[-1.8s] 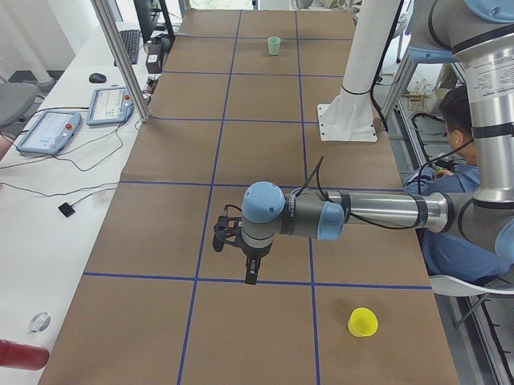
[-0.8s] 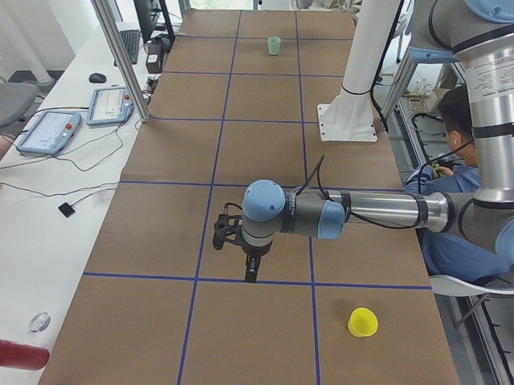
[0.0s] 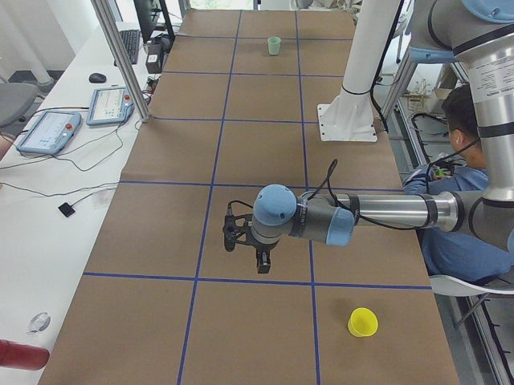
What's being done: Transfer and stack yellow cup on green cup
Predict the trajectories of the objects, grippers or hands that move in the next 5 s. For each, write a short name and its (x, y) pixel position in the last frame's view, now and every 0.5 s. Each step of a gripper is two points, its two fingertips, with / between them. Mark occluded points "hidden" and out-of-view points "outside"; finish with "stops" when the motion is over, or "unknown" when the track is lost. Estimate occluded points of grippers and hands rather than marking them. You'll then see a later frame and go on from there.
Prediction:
robot's left gripper: (262, 263)/(258, 234) (270, 257)/(256, 233) (277, 261)/(258, 245) (297, 278)/(273, 268) (322, 295)/(295, 291) (342, 294)/(315, 299) (355, 302)/(330, 308) (364, 308)/(339, 314) (370, 311)/(344, 316) (374, 323)/(347, 328) (376, 332)/(349, 337)

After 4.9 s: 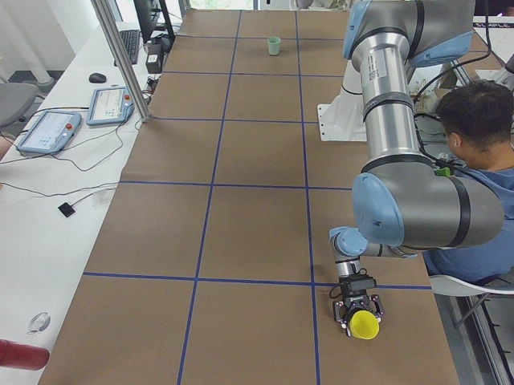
yellow cup: (364, 325) (367, 342) (370, 358) (343, 355) (304, 342) (268, 271) (232, 200) (197, 129) (213, 107) (231, 91) (241, 84)
robot's left gripper: (376, 332)/(349, 336) (376, 345)/(355, 348) (384, 369)/(360, 371) (371, 377)/(345, 375) (317, 358)/(295, 351) (229, 298)/(216, 286) (182, 212)/(179, 199) (190, 141)/(195, 130) (217, 107)/(227, 100) (238, 94)/(249, 88) (250, 90)/(261, 84)
robot's right gripper: (269, 5)/outside (270, 5)/outside (270, 5)/outside (270, 6)/outside (267, 6)/outside (264, 5)/outside (262, 5)/outside (260, 6)/(259, 0) (257, 16)/(253, 12) (250, 36)/(248, 33) (250, 46)/(249, 44)

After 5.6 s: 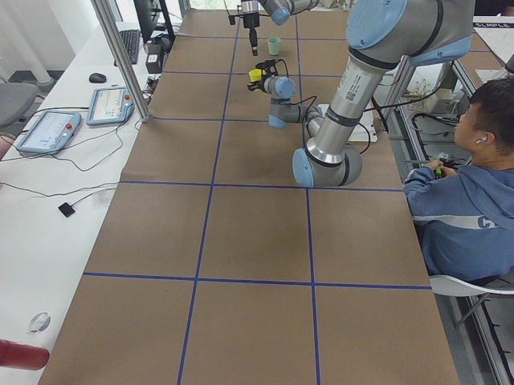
yellow cup: (255, 75) (256, 73) (257, 71) (257, 70) (258, 69) (259, 65) (256, 52) (253, 38) (251, 24) (269, 19) (273, 23)
robot's left gripper: (251, 84)/(263, 80) (252, 80)/(264, 77) (252, 78)/(264, 75) (253, 77)/(265, 73) (255, 75)/(268, 72) (255, 75)/(272, 70) (255, 72)/(272, 68) (250, 72)/(266, 67) (235, 93)/(250, 85) (214, 125)/(227, 114) (209, 135)/(220, 121)
robot's right gripper: (257, 59)/(256, 57) (258, 68)/(258, 65) (259, 71)/(259, 68) (260, 71)/(259, 70) (260, 70)/(260, 70) (259, 67)/(259, 67) (253, 57)/(254, 57) (245, 34)/(245, 33) (258, 17)/(258, 17) (271, 15)/(271, 14) (275, 19)/(275, 19)

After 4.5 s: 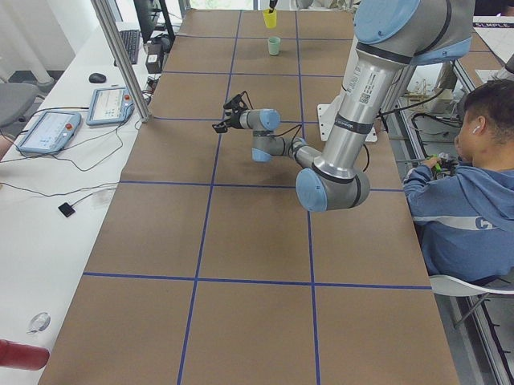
yellow cup: (270, 18) (273, 23) (276, 27) (276, 30) (275, 32) (274, 34) (273, 39) stops
robot's left gripper: (214, 126)/(226, 115) (209, 135)/(220, 121) (210, 134)/(220, 120) (210, 134)/(221, 120) (211, 134)/(221, 121) (211, 134)/(221, 120) (211, 134)/(221, 120) (203, 148)/(213, 135) (182, 182)/(192, 168) (174, 216)/(185, 196) (194, 276)/(205, 248)
robot's right gripper: (271, 15)/(271, 15) (275, 19)/(275, 19) (277, 23)/(277, 23) (276, 27)/(276, 27) (275, 29)/(275, 28) (274, 30)/(274, 29) (273, 31)/(274, 28) (271, 28)/(272, 23) (264, 23)/(265, 18) (261, 20)/(262, 16) (256, 18)/(257, 13)

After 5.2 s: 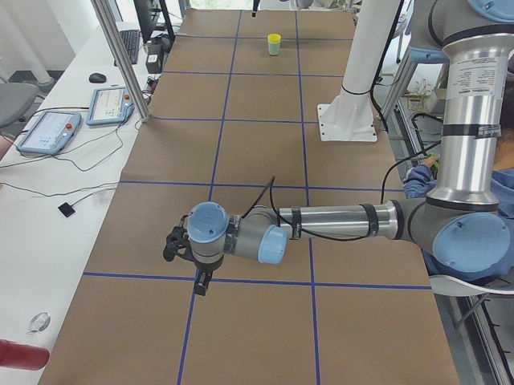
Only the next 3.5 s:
robot's left gripper: (209, 291)/(218, 262) (221, 296)/(225, 266) (213, 291)/(218, 261) (213, 281)/(218, 251) stops
robot's right gripper: (254, 17)/(255, 12) (247, 13)/(248, 7) stops

